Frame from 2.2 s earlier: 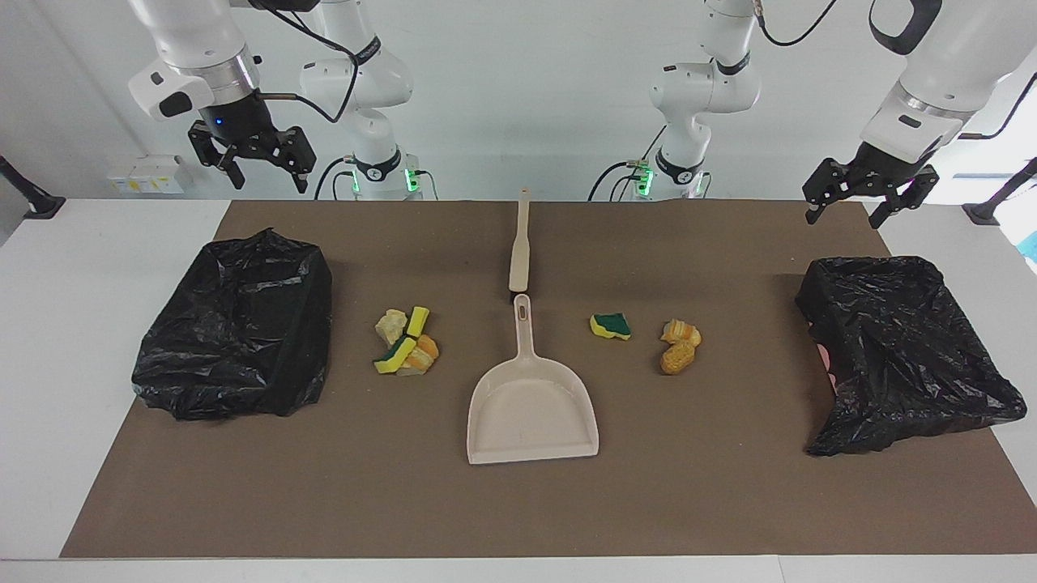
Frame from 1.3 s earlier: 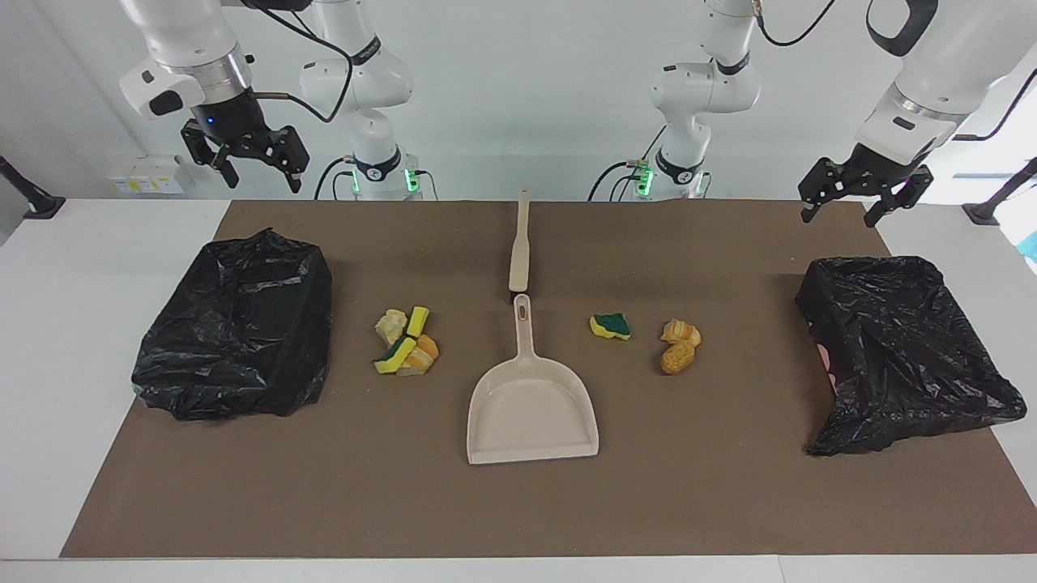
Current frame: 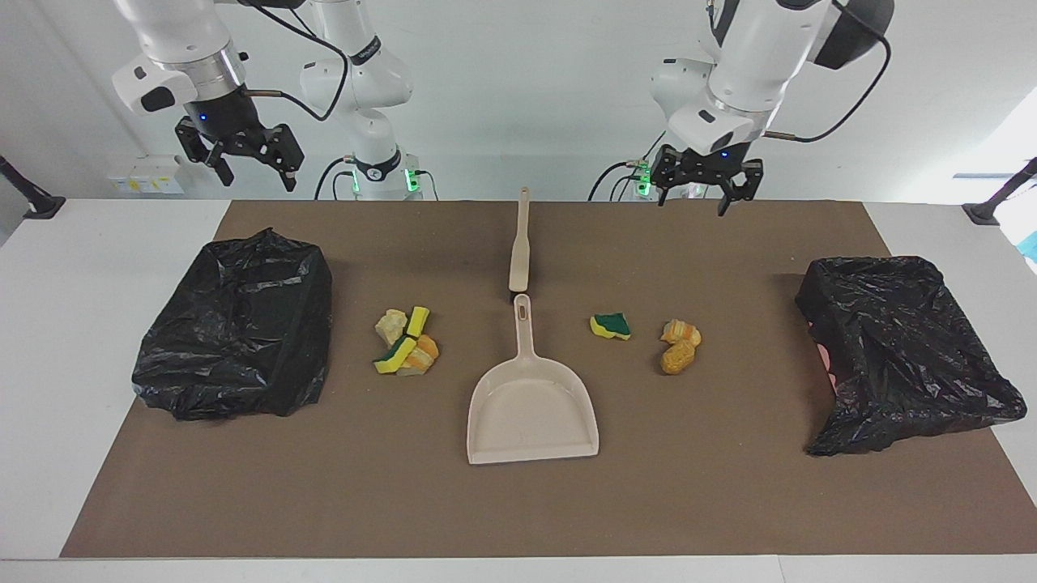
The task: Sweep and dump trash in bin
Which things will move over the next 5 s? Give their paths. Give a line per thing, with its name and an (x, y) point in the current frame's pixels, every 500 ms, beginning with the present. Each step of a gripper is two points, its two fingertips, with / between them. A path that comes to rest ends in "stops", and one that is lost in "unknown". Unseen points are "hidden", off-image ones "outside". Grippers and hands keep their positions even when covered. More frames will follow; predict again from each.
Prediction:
beige hand brush: (520, 248) (520, 248) (520, 248) (520, 248) (520, 248) (520, 248) (520, 248) (520, 248) (522, 250) (552, 266) (623, 298)
robot's left gripper: (662, 202)/(717, 211) (583, 183)/(633, 192) (536, 190)/(583, 196) (516, 206)/(557, 212) (510, 211)/(549, 217) (508, 215)/(547, 220) (505, 218)/(543, 223) (503, 222)/(539, 225) (516, 227)/(528, 228) (539, 232)/(549, 232) (602, 257)/(613, 255)
robot's right gripper: (231, 182)/(289, 187) (232, 181)/(289, 186) (231, 181)/(289, 186) (231, 180)/(289, 185) (231, 180)/(289, 185) (231, 180)/(289, 185) (231, 180)/(289, 185) (231, 179)/(289, 185) (231, 179)/(289, 185) (231, 179)/(289, 185) (259, 198)/(319, 200)

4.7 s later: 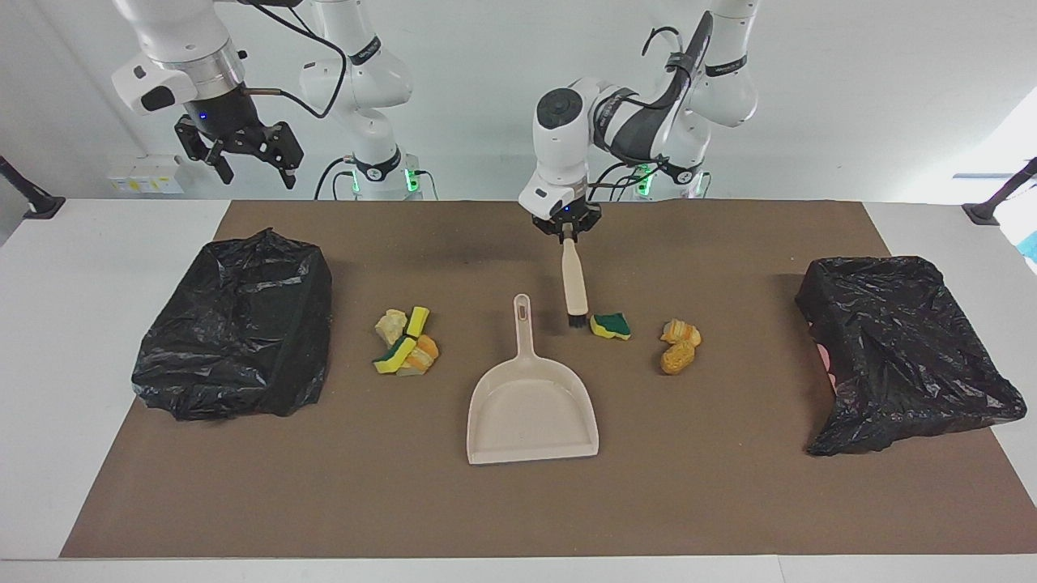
beige hand brush: (574, 277) (659, 314) (739, 330) (742, 337) (721, 341) (697, 338) (721, 337) (712, 334) (684, 330) (682, 329) (617, 306)
beige dustpan: (531, 402) (531, 402) (531, 402) (531, 402) (534, 401) (548, 395) (546, 378) (531, 339) (535, 312) (536, 306) (543, 303)
yellow-green sponge chunk: (609, 325) (609, 325) (609, 325) (609, 325) (609, 325) (609, 325) (609, 325) (601, 317) (577, 289) (575, 280) (583, 280)
small croissant: (680, 334) (680, 334) (680, 334) (680, 334) (678, 333) (663, 327) (663, 327) (661, 327) (654, 325) (651, 324) (596, 306)
golden-brown nugget: (677, 358) (677, 358) (677, 358) (677, 358) (676, 358) (666, 356) (666, 356) (665, 356) (661, 356) (659, 355) (595, 334)
robot's left gripper: (561, 241)/(573, 240) (639, 270)/(651, 269) (722, 292)/(735, 291) (754, 299)/(766, 300) (719, 305)/(731, 307) (692, 301)/(704, 303) (720, 298)/(732, 300) (709, 296)/(721, 297) (679, 294)/(691, 296) (677, 293)/(688, 295) (610, 271)/(622, 273)
robot's right gripper: (231, 179)/(289, 184) (321, 243)/(378, 245) (436, 327)/(486, 330) (498, 341)/(545, 341) (510, 339)/(545, 335) (523, 335)/(539, 332) (495, 330)/(508, 321) (479, 302)/(487, 290) (481, 290)/(486, 278) (480, 284)/(486, 272) (490, 278)/(496, 267)

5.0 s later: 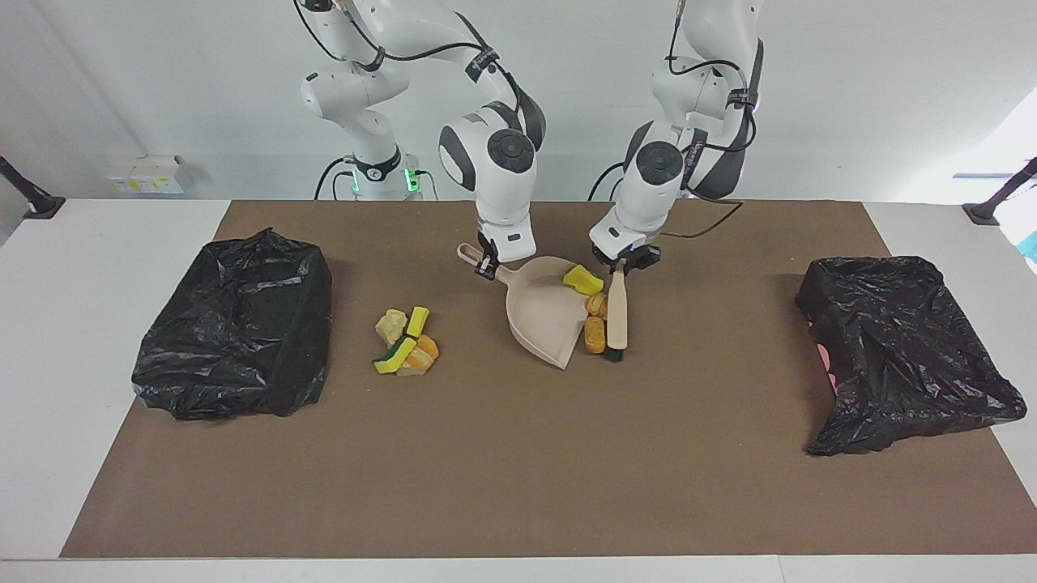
beige hand brush: (617, 306) (569, 282) (607, 298) (634, 308) (611, 287) (571, 259) (563, 259) stops
beige dustpan: (543, 303) (544, 303) (544, 303) (510, 303) (398, 270) (256, 248) (212, 256) (207, 256) (205, 253) (207, 236) (228, 212)
yellow-green sponge chunk: (583, 280) (529, 307) (520, 312) (477, 308) (357, 275) (211, 254) (184, 272) (212, 295) (224, 295) (252, 295) (270, 295)
small croissant: (596, 306) (545, 299) (539, 298) (505, 295) (396, 262) (255, 241) (220, 253) (238, 264) (265, 283) stops
golden-brown nugget: (595, 334) (545, 325) (545, 325) (503, 324) (387, 293) (247, 272) (231, 288) (272, 301) (282, 298) stops
robot's left gripper: (610, 271)/(622, 273) (561, 243)/(572, 245) (599, 263)/(610, 264) (627, 274)/(638, 274) (596, 252)/(608, 252) (553, 226)/(563, 225) (551, 233)/(566, 231) (557, 249)/(597, 246) (633, 277)/(678, 276) (719, 280)/(767, 281) (786, 263)/(835, 266)
robot's right gripper: (490, 278)/(496, 267) (491, 277)/(497, 266) (490, 277)/(497, 266) (458, 271)/(467, 260) (335, 220)/(348, 209) (172, 199)/(186, 188) (133, 214)/(145, 202) (134, 222)/(143, 209) (134, 223)/(140, 209) (144, 200)/(149, 185) (154, 166)/(160, 150)

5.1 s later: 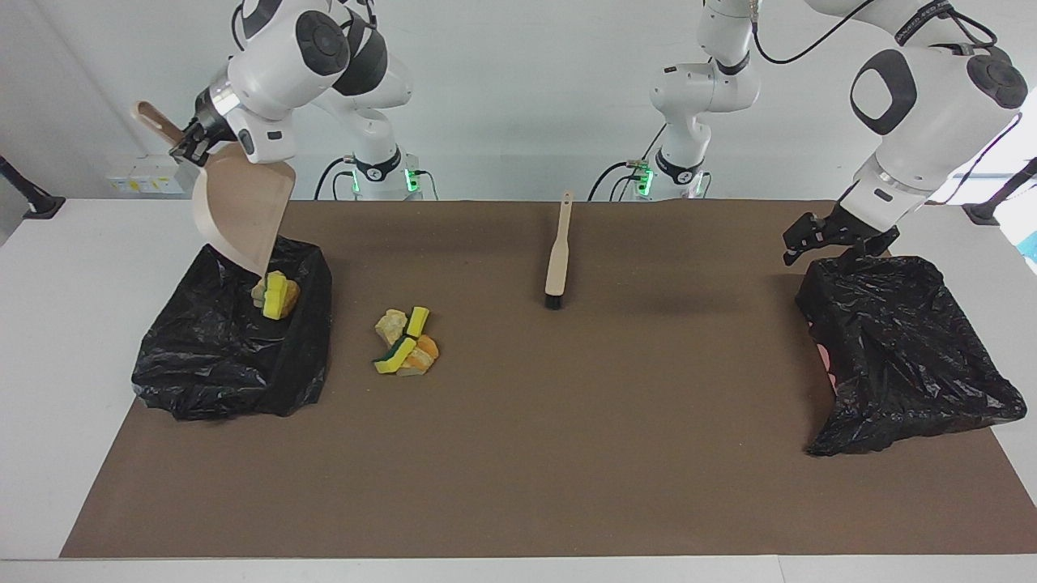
beige dustpan: (237, 204) (348, 220) (434, 264) (503, 337) (562, 410) (572, 415) stops
yellow-green sponge chunk: (274, 295) (337, 332) stops
robot's left gripper: (791, 260)/(841, 264) (807, 234)/(861, 238) (808, 235)/(862, 238) (808, 235)/(862, 238) (808, 235)/(862, 238) (808, 235)/(862, 238) (808, 235)/(862, 238) (808, 235)/(862, 238) (808, 235)/(862, 238) (750, 255)/(807, 264) (667, 314)/(719, 326)
robot's right gripper: (179, 154)/(187, 139) (297, 161)/(310, 153) (389, 199)/(405, 193) (500, 276)/(517, 275) (557, 343)/(573, 343) (564, 350)/(580, 350) (550, 343)/(591, 343) (541, 257)/(588, 254) (547, 223)/(587, 220) (547, 223)/(580, 223) (559, 227)/(570, 227)

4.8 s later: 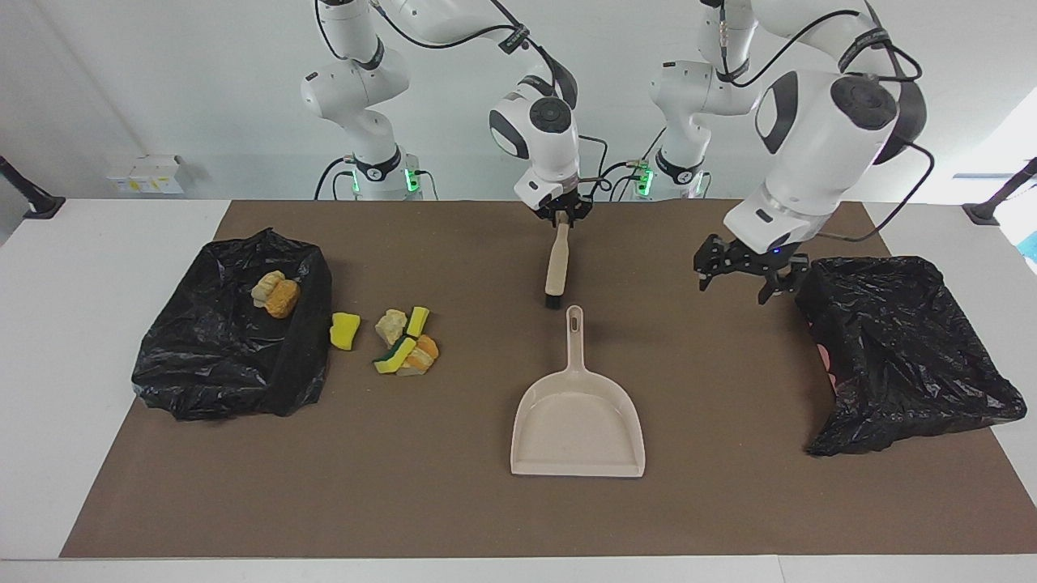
beige hand brush: (557, 258) (523, 256) (419, 264) (351, 281) (359, 301) (420, 306) (388, 295) (368, 304) (405, 321) (475, 316) (504, 302)
beige dustpan: (577, 416) (577, 416) (577, 416) (577, 416) (577, 416) (588, 415) (623, 398) (630, 368) (611, 345) (577, 337) (575, 337)
yellow-green sponge chunk: (343, 330) (343, 330) (343, 330) (343, 330) (341, 332) (398, 335) (414, 348) (415, 350) (426, 351) (502, 355) (535, 364)
pale bread chunk: (391, 325) (391, 325) (391, 325) (391, 325) (391, 325) (443, 330) (449, 332) (449, 332) (449, 332) (506, 324) (543, 327)
small yellow-green sponge piece: (416, 321) (416, 321) (416, 321) (416, 321) (416, 321) (468, 333) (478, 335) (478, 335) (478, 335) (506, 303) (537, 304)
long yellow-green sponge piece: (394, 355) (394, 355) (394, 355) (394, 355) (394, 355) (438, 360) (444, 364) (444, 364) (446, 366) (501, 377) (542, 417)
orange-crusted bread piece: (418, 356) (418, 356) (418, 356) (418, 356) (418, 356) (455, 370) (465, 374) (465, 374) (465, 374) (518, 379) (521, 389)
robot's left gripper: (703, 289)/(757, 301) (623, 341)/(674, 351) (581, 348)/(631, 355) (560, 352)/(606, 356) (563, 347)/(589, 349) (577, 343)/(592, 344) (637, 322)/(653, 327) (680, 306)/(692, 317) (678, 314)/(683, 328) (639, 312)/(643, 325) (634, 312)/(638, 324)
robot's right gripper: (556, 225)/(572, 225) (535, 222)/(546, 222) (418, 221)/(430, 224) (342, 236)/(354, 239) (354, 260)/(366, 261) (413, 266)/(425, 265) (385, 251)/(397, 250) (356, 263)/(368, 262) (399, 282)/(410, 281) (465, 284)/(476, 281) (514, 268)/(525, 264)

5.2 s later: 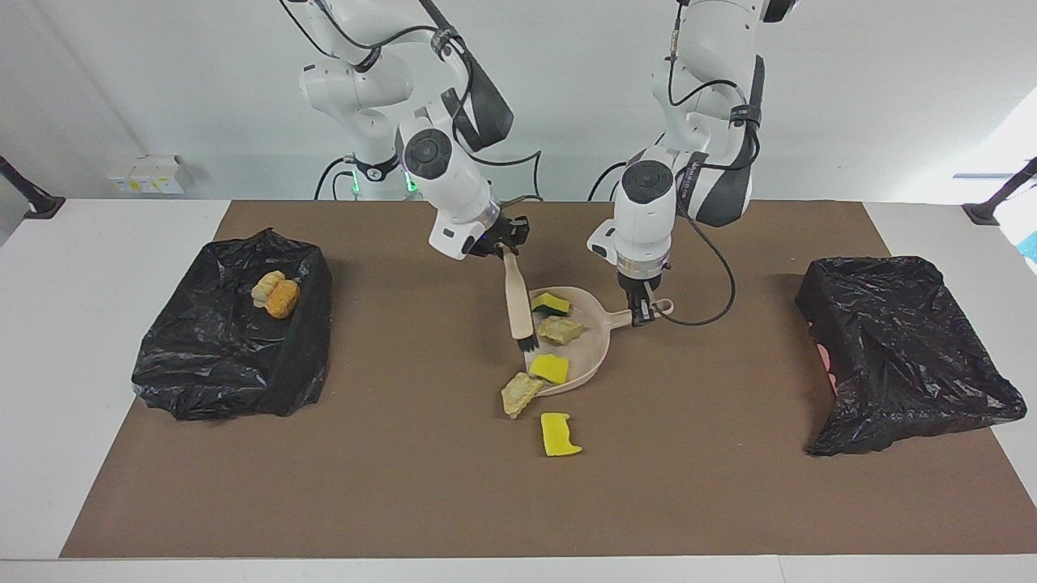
beige hand brush: (517, 296) (468, 332) (497, 369) (515, 351) (510, 342) (501, 376) (512, 403) (508, 357) (511, 365) (501, 398) (504, 369)
beige dustpan: (574, 337) (574, 337) (595, 350) (602, 355) (596, 354) (580, 344) (560, 326) (578, 332) (586, 340) (593, 345) (599, 348)
yellow-green sponge chunk: (549, 368) (556, 368) (590, 382) (597, 389) (588, 386) (564, 374) (541, 357) (565, 364) (579, 372) (588, 377) (598, 381)
pale bread chunk: (559, 329) (562, 332) (585, 343) (591, 349) (586, 347) (570, 337) (550, 320) (568, 325) (576, 332) (583, 337) (591, 342)
small yellow-green sponge piece: (551, 304) (551, 306) (567, 321) (576, 327) (580, 325) (572, 315) (555, 298) (568, 302) (574, 309) (580, 314) (585, 319)
long yellow-green sponge piece: (559, 434) (559, 434) (559, 434) (559, 434) (559, 434) (559, 434) (558, 432) (540, 407) (540, 404) (543, 403) (551, 389)
orange-crusted bread piece: (522, 394) (525, 395) (528, 402) (544, 400) (540, 399) (521, 397) (508, 381) (517, 346) (524, 346) stops
robot's left gripper: (634, 313)/(638, 325) (636, 309)/(641, 321) (655, 307)/(663, 319) (662, 312)/(672, 322) (656, 317)/(664, 328) (642, 313)/(648, 325) (621, 300)/(625, 312) (637, 297)/(644, 308) (643, 298)/(651, 309) (652, 302)/(660, 313) (658, 306)/(667, 317)
robot's right gripper: (504, 257)/(516, 254) (433, 294)/(444, 289) (452, 334)/(462, 327) (506, 294)/(515, 286) (491, 282)/(501, 275) (451, 347)/(462, 340) (460, 382)/(468, 373) (463, 324)/(472, 316) (464, 309)/(474, 302) (450, 365)/(460, 357) (465, 336)/(474, 328)

